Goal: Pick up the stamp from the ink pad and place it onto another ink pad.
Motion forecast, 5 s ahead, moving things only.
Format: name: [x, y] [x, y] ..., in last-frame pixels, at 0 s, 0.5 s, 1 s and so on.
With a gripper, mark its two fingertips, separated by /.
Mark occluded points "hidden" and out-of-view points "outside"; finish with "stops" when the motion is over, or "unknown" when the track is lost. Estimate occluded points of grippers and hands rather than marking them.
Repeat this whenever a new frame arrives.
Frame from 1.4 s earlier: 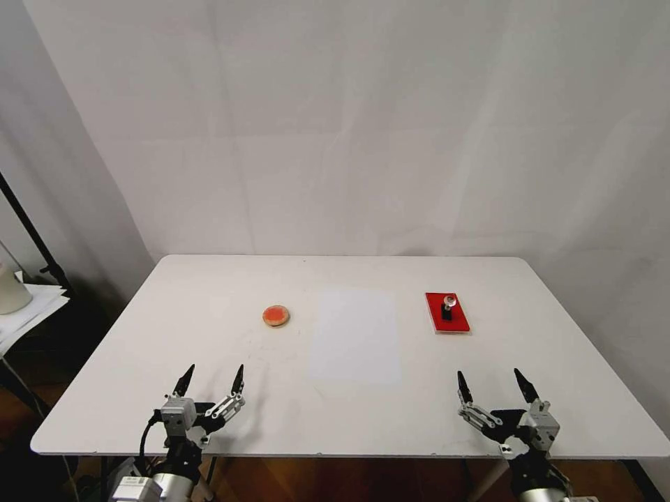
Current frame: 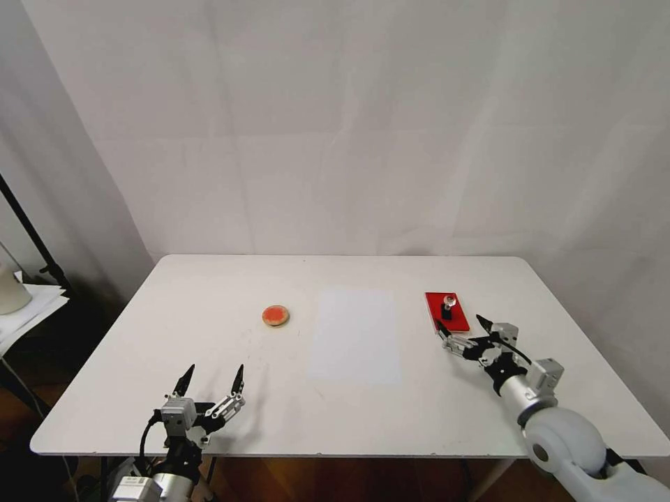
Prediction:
black stamp with silver top: [448, 309] [448, 309] [448, 309] [449, 309] [438, 298] [382, 287] [358, 315] [360, 314] [329, 311] [299, 308] [268, 305]
robot's right gripper: [478, 313]/[439, 317] [468, 304]/[431, 305] [462, 303]/[436, 303] [449, 301]/[444, 301] [449, 302]/[445, 302] [386, 277]/[383, 278] [358, 306]/[355, 307] [360, 307]/[357, 308] [303, 276]/[300, 278] [263, 292]/[260, 295] [266, 297]/[263, 299]

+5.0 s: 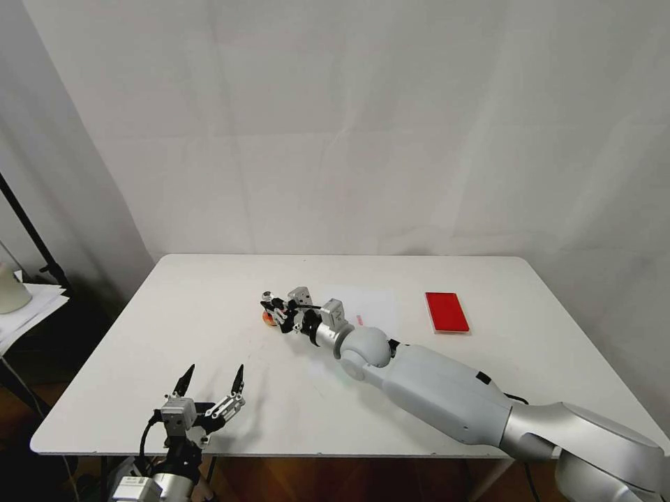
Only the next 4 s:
robot's right gripper: [266, 297]/[263, 299] [269, 301]/[266, 303] [270, 303]/[264, 307] [278, 296]/[254, 313] [300, 296]/[273, 327] [396, 274]/[363, 304] [528, 309]/[474, 319] [529, 377]/[470, 383] [532, 367]/[474, 371]

